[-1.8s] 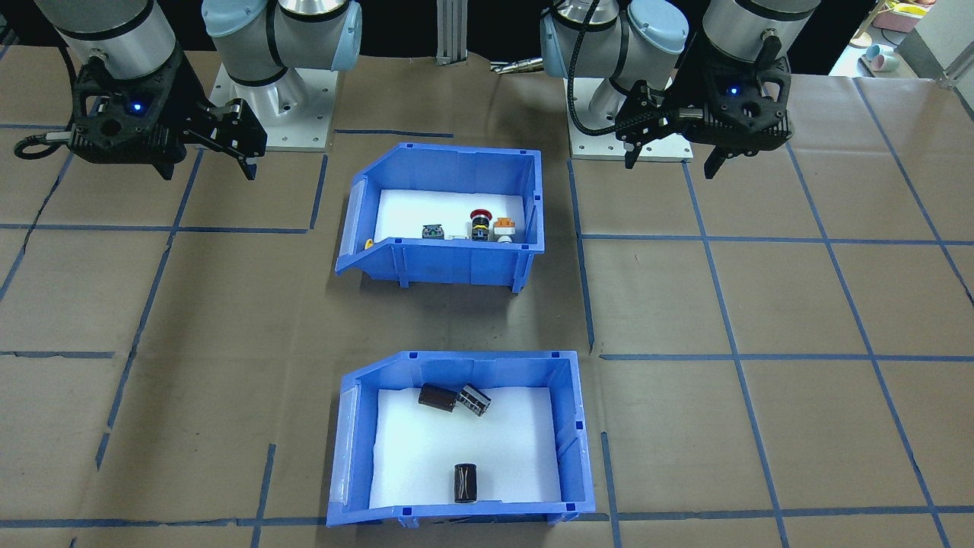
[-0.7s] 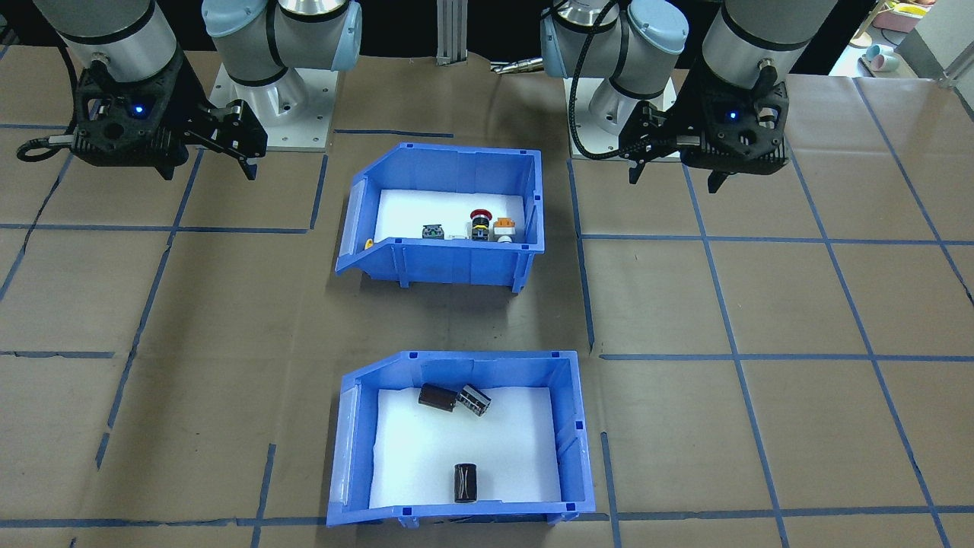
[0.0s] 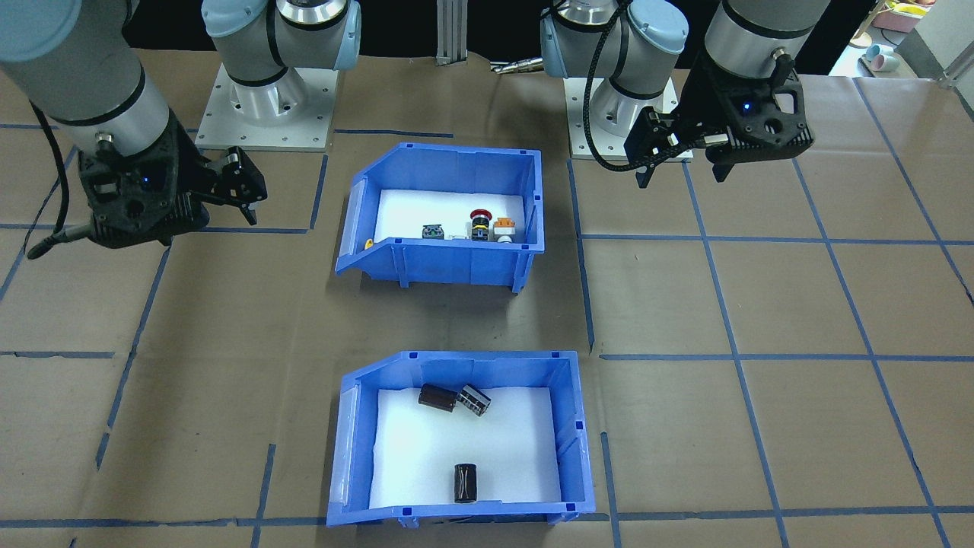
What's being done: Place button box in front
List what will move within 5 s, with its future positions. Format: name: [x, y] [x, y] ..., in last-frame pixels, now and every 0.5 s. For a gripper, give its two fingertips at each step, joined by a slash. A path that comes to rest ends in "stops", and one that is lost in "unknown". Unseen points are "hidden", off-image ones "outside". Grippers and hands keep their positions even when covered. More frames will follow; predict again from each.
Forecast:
blue bin with push buttons: [444, 218] [444, 218] [444, 218] [444, 218] [444, 218] [444, 218] [444, 218] [444, 217] [448, 221] [460, 234] [471, 246]
blue bin with black capacitors: [463, 438] [463, 438] [463, 438] [463, 438] [463, 438] [463, 438] [463, 438] [464, 450] [419, 453] [289, 443] [160, 433]
left gripper: [167, 244]/[253, 224] [219, 324]/[279, 302] [286, 377]/[324, 353] [382, 379]/[405, 355] [478, 381]/[485, 358] [505, 386]/[507, 363] [493, 391]/[495, 368] [489, 395]/[490, 380] [433, 393]/[434, 384] [285, 383]/[288, 373] [136, 372]/[141, 362]
right gripper: [642, 187]/[720, 181] [629, 163]/[685, 143] [607, 147]/[645, 119] [570, 147]/[593, 119] [533, 146]/[541, 119] [509, 152]/[511, 126] [493, 161]/[495, 139] [494, 163]/[495, 149] [498, 169]/[498, 160] [506, 183]/[507, 174] [514, 197]/[516, 188]

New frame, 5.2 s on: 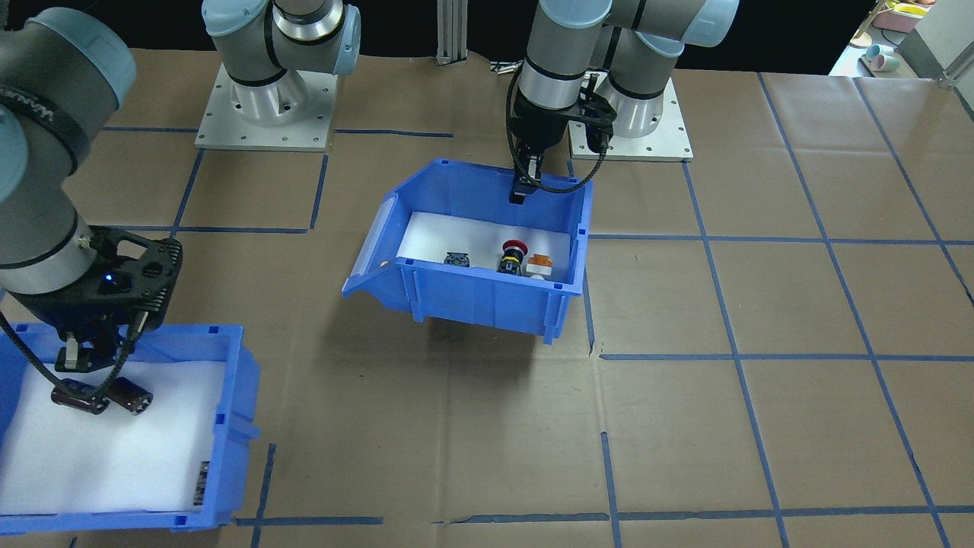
blue bin with push buttons: [475, 251] [476, 365] [475, 468] [461, 457] [448, 445] [436, 435] stops
blue bin with black capacitors: [113, 429] [120, 353] [127, 283] [131, 280] [136, 278] [141, 275] [147, 272] [178, 263] [239, 247] [290, 238] [339, 232]
left gripper: [82, 368]/[88, 358] [82, 291]/[87, 281] [83, 221]/[87, 211] [89, 219]/[94, 209] [96, 216]/[101, 207] [103, 215]/[107, 205] [111, 214]/[116, 204] [151, 206]/[155, 198] [229, 191]/[233, 184] [291, 185]/[293, 177] [349, 180]/[350, 172]
right gripper: [517, 202]/[519, 193] [530, 315]/[531, 305] [540, 416]/[540, 406] [521, 406]/[522, 395] [503, 396]/[504, 385] [487, 386]/[489, 375] [500, 381]/[505, 360] [538, 334]/[553, 305] [606, 238]/[639, 204] [614, 177]/[667, 155] [609, 124]/[683, 118]

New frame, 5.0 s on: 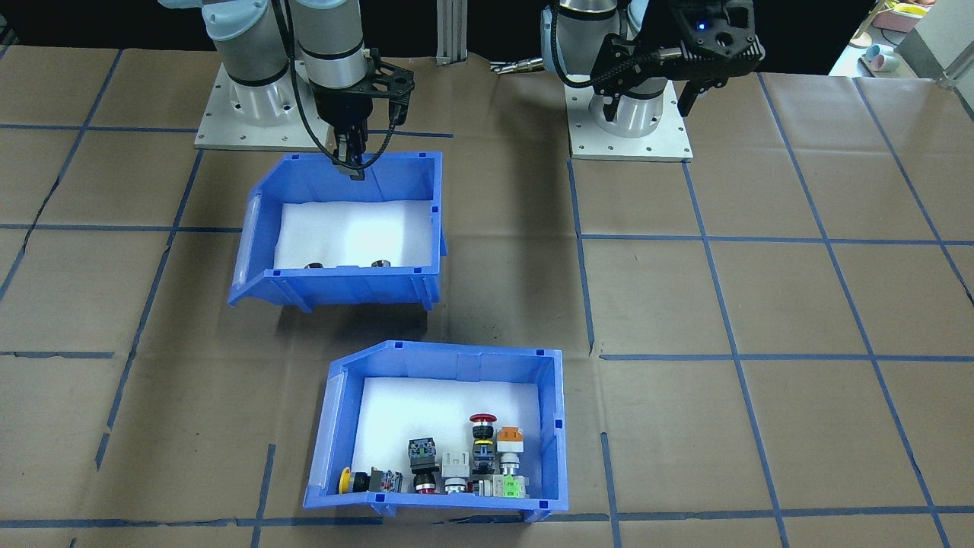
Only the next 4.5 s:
blue bin with black capacitors: [344, 231] [374, 234] [390, 234] [398, 234] stops
left gripper: [355, 180]/[355, 172] [385, 183]/[385, 175] [401, 187]/[402, 175] [410, 191]/[411, 171] [364, 199]/[380, 170] [297, 209]/[334, 169] [238, 216]/[299, 179] [186, 222]/[273, 198] [172, 214]/[260, 205] [162, 205]/[248, 211]
right gripper: [609, 119]/[685, 114] [612, 135]/[686, 134] [617, 151]/[692, 152] [622, 166]/[702, 168] [623, 172]/[704, 174] stops

